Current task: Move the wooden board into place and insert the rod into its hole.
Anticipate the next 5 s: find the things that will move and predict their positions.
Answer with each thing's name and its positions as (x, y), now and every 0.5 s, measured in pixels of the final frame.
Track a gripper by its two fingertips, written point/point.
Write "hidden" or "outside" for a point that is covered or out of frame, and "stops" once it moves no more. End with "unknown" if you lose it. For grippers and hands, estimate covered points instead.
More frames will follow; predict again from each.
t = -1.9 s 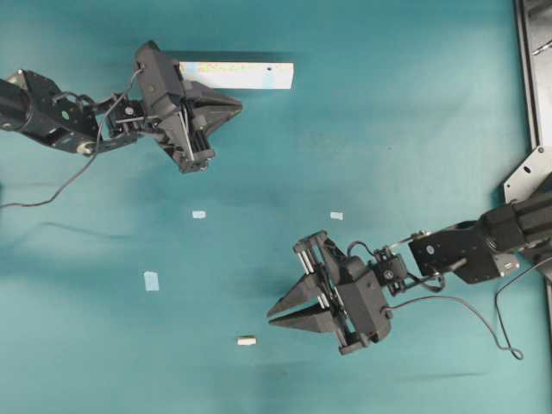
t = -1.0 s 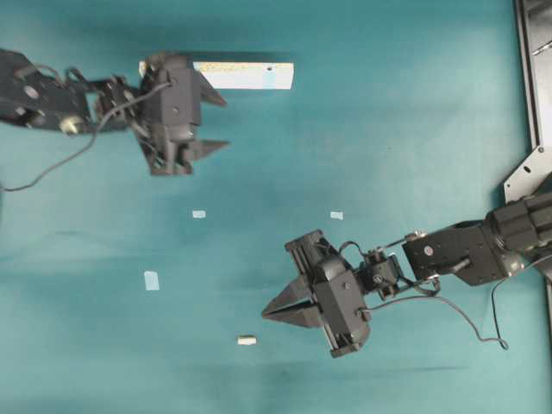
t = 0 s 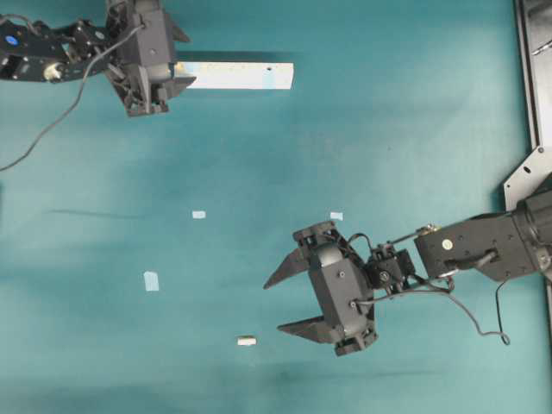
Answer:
white wooden board with holes: (216, 75) (216, 75) (216, 74) (215, 74) (249, 103) (291, 145) (339, 180) (355, 201) (362, 210) (366, 213) (366, 213)
robot's left gripper: (186, 31)/(196, 81) (192, 43)/(200, 89) (199, 66)/(202, 82) (196, 67)/(199, 83) (215, 92)/(216, 108) (264, 136)/(266, 153) (319, 176)/(319, 192) (326, 196)/(326, 212) (341, 202)/(341, 217) (343, 205)/(343, 221) (342, 200)/(343, 232)
robot's right gripper: (281, 335)/(267, 284) (284, 333)/(271, 283) (285, 332)/(272, 282) (300, 326)/(286, 270) (293, 310)/(280, 251) (289, 302)/(277, 243) stops

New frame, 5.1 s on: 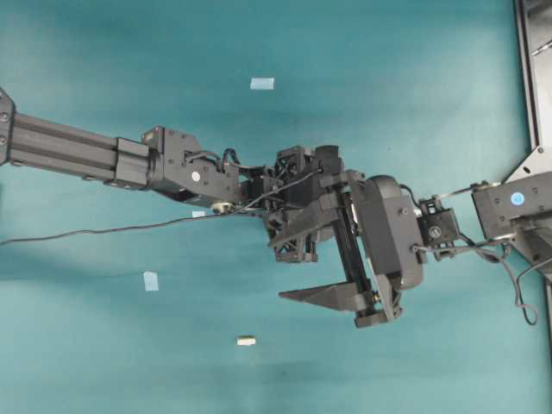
robot's left gripper: (342, 200)/(343, 231) (316, 193)/(317, 226) (266, 188)/(266, 221) (261, 183)/(262, 215) (276, 191)/(277, 224) (294, 186)/(295, 228) (299, 186)/(300, 229) stops
robot's right gripper: (286, 301)/(274, 242) (286, 302)/(273, 243) (285, 302)/(273, 242) (271, 318)/(262, 260) (256, 338)/(251, 281) (244, 351)/(244, 299) (238, 361)/(241, 320) (232, 363)/(236, 325) (232, 358)/(235, 330) (234, 355)/(235, 338) (231, 346)/(231, 340)

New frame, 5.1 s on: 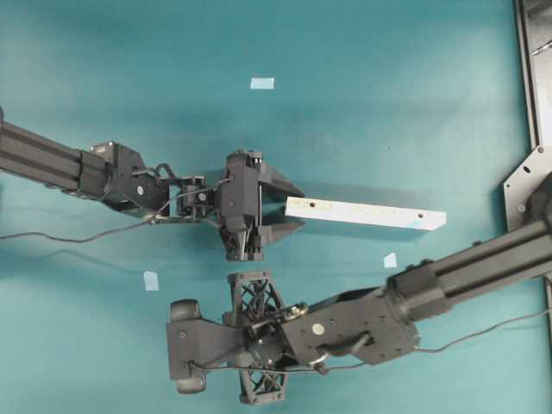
short wooden rod: hidden hidden (285, 273) (340, 233) (364, 211) (379, 196) (395, 180) (380, 184) (341, 190) (313, 200) (309, 205)
robot's left gripper: (299, 188)/(300, 231) (300, 188)/(301, 232) (302, 188)/(303, 231) (320, 190)/(321, 232) (320, 207)/(320, 227) stops
robot's right gripper: (227, 344)/(227, 338) (227, 332)/(227, 325) (271, 291)/(270, 283) (338, 240)/(336, 232) (409, 185)/(408, 178) (422, 170)/(421, 163) (407, 178)/(406, 171) (389, 184)/(388, 178) (341, 186)/(340, 181) (318, 200)/(317, 194) (309, 204)/(309, 198)

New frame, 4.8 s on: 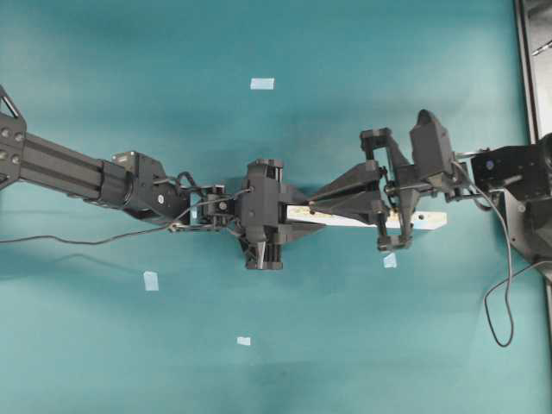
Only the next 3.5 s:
short wooden rod: (311, 204) (306, 207) (304, 208) (303, 208) (305, 208) (315, 210) stops
robot's right gripper: (315, 201)/(314, 196) (308, 206)/(307, 200) (308, 206)/(307, 201) (306, 206)/(306, 201) (310, 209)/(309, 203) (321, 214)/(320, 209) (326, 213)/(326, 208) (323, 218)/(323, 212)

